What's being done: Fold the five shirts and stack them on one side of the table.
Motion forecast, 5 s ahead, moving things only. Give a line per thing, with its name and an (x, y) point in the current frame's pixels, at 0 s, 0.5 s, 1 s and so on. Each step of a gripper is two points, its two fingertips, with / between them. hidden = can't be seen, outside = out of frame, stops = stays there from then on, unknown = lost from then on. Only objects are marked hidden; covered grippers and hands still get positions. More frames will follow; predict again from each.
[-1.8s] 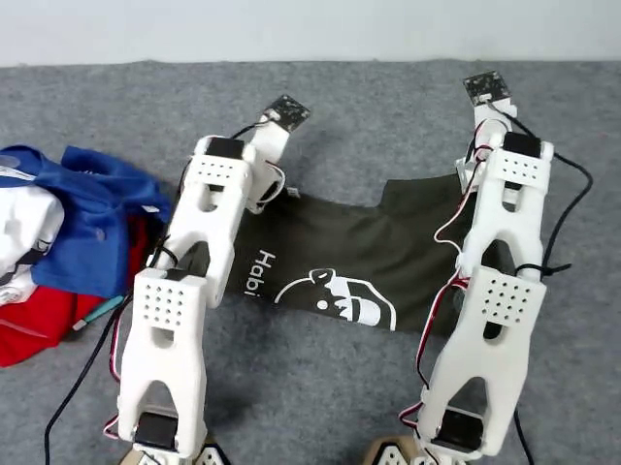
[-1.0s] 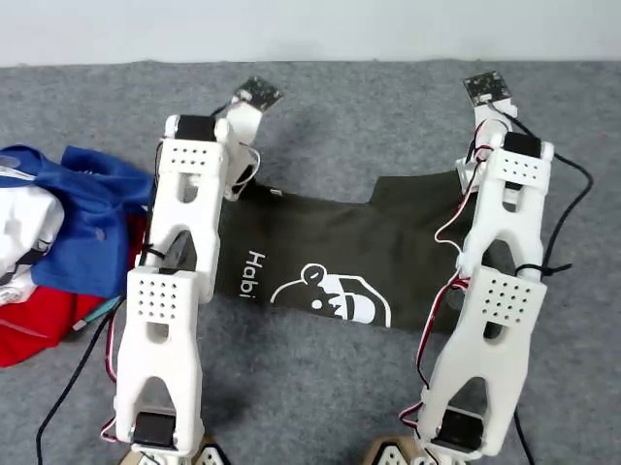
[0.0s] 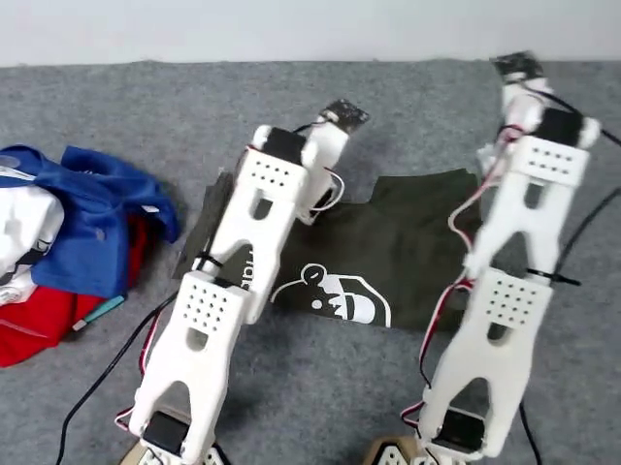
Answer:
dark green printed shirt: (342, 252) (342, 252) (342, 252) (342, 252) (341, 252) (340, 252) (339, 252) (338, 252) (340, 252) (335, 286) (332, 293)
left gripper: (300, 224)/(314, 229) (300, 226)/(314, 231) (246, 250)/(263, 254) (193, 274)/(212, 278) (185, 280)/(200, 283) (188, 281)/(197, 283) (190, 282)/(195, 283) (190, 282)/(195, 283) (186, 287)/(191, 288) (178, 312)/(182, 313) (174, 319)/(179, 320)
right gripper: (485, 196)/(500, 199) (446, 207)/(462, 205) (451, 257)/(469, 258) (455, 308)/(475, 311) (451, 325)/(472, 329) (445, 334)/(467, 338) (438, 335)/(458, 338) (431, 329)/(442, 332) (450, 331)/(456, 333) (440, 377)/(445, 379) (442, 386)/(448, 387)

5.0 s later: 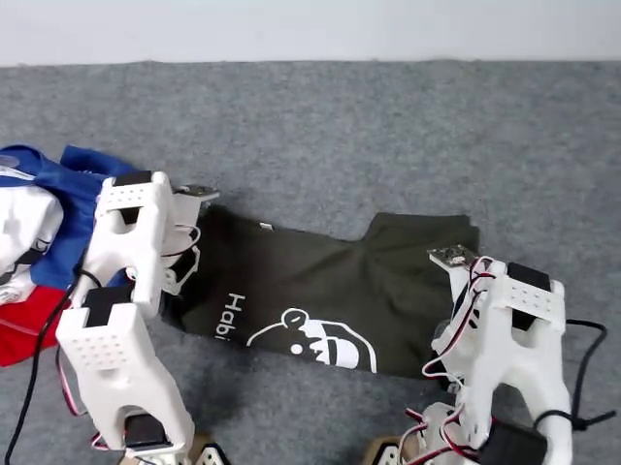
dark green printed shirt: (332, 293) (321, 301) (318, 302) (318, 302) (318, 302) (318, 302) (318, 302) (320, 301) (320, 301) (318, 303) (314, 306)
left gripper: (174, 319)/(179, 320) (158, 321)/(166, 322) (170, 296)/(176, 295) (182, 266)/(187, 264) (189, 255)/(195, 253) (204, 272)/(210, 269) (219, 288)/(225, 286) stops
right gripper: (442, 386)/(448, 387) (442, 386)/(452, 390) (458, 356)/(471, 360) (476, 296)/(490, 301) (477, 242)/(494, 244) (457, 242)/(479, 237) (437, 242)/(464, 230) (444, 238)/(454, 232) (441, 236)/(445, 233) (425, 268)/(430, 265) (412, 303)/(417, 300)

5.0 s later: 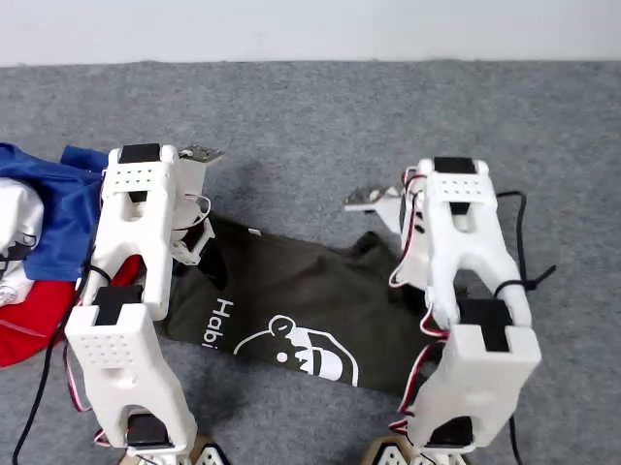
dark green printed shirt: (314, 306) (310, 310) (310, 310) (310, 310) (309, 310) (307, 309) (316, 311) (343, 315) (369, 322) (377, 322) (386, 323)
left gripper: (219, 289)/(225, 287) (219, 289)/(225, 287) (217, 287)/(224, 285) (207, 281)/(215, 278) (193, 287)/(200, 285) (179, 292)/(185, 292) (202, 287)/(207, 288) (254, 282)/(259, 284) (335, 312)/(339, 315) (376, 329)/(379, 332) (417, 346)/(420, 350)
right gripper: (412, 303)/(417, 300) (413, 344)/(421, 341) (415, 346)/(432, 339) (434, 341)/(450, 331) (432, 342)/(448, 332) (430, 343)/(446, 333) (430, 341)/(445, 331) (470, 335)/(487, 333) (476, 333)/(493, 334) (509, 363)/(523, 368) (541, 392)/(554, 401)

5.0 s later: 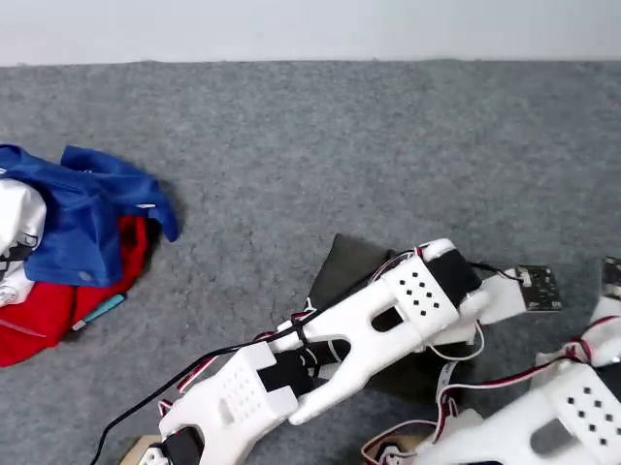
left gripper: (417, 346)/(420, 350) (420, 342)/(430, 359) (422, 316)/(438, 340) (376, 280)/(388, 284) (331, 276)/(339, 272) (320, 271)/(327, 267) stops
right gripper: (541, 392)/(554, 401) (541, 395)/(554, 403) (541, 396)/(554, 405) (506, 386)/(520, 392) (451, 378)/(467, 375) (435, 353)/(451, 345) (444, 311)/(459, 306) (443, 274)/(459, 271) (374, 312)/(387, 303) (369, 325)/(382, 316) (405, 355)/(419, 346)

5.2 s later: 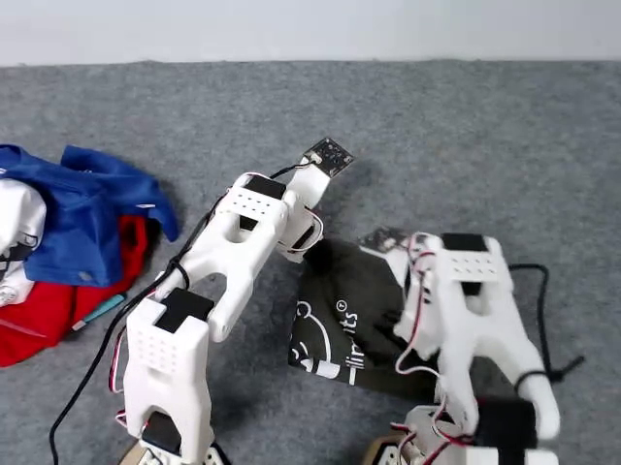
left gripper: (319, 274)/(326, 271) (319, 274)/(326, 271) (322, 271)/(329, 268) (325, 268)/(331, 265) (327, 266)/(333, 263) (326, 265)/(333, 261) (329, 268)/(336, 264) (331, 288)/(338, 284) (320, 312)/(327, 308) stops
right gripper: (419, 367)/(434, 358) (441, 407)/(455, 401) (419, 391)/(430, 387) (397, 376)/(405, 372) (398, 367)/(404, 364) (430, 354)/(435, 351) (447, 323)/(454, 320) (444, 313)/(453, 310) (429, 313)/(443, 311) (429, 315)/(446, 312) (428, 318)/(444, 317)

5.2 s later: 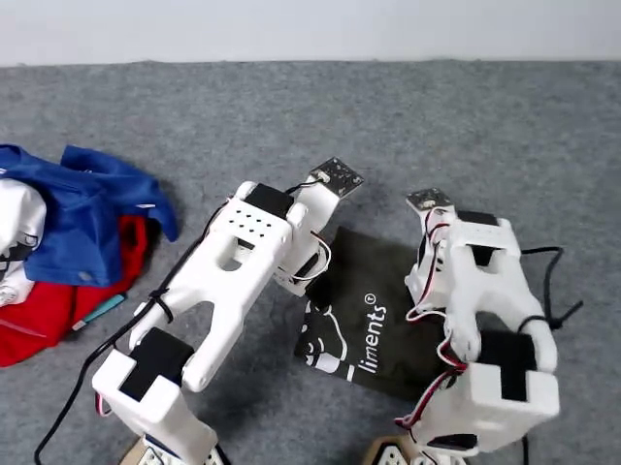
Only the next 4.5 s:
dark green printed shirt: (382, 315) (384, 311) (396, 273) (524, 248) (572, 293) stops
left gripper: (320, 312)/(327, 308) (320, 312)/(327, 308) (320, 312)/(327, 308) (320, 312)/(327, 308) (320, 312)/(327, 308) (320, 312)/(327, 308) (319, 317)/(325, 313) (312, 311)/(319, 307) (288, 261)/(294, 256) (184, 192)/(187, 184)
right gripper: (423, 319)/(438, 319) (424, 309)/(433, 309) (430, 262)/(436, 262) (562, 273)/(566, 277) (592, 339)/(596, 344) (589, 321)/(598, 333) (552, 309)/(561, 321) (525, 299)/(535, 310) (539, 291)/(550, 302) (541, 306)/(552, 317)

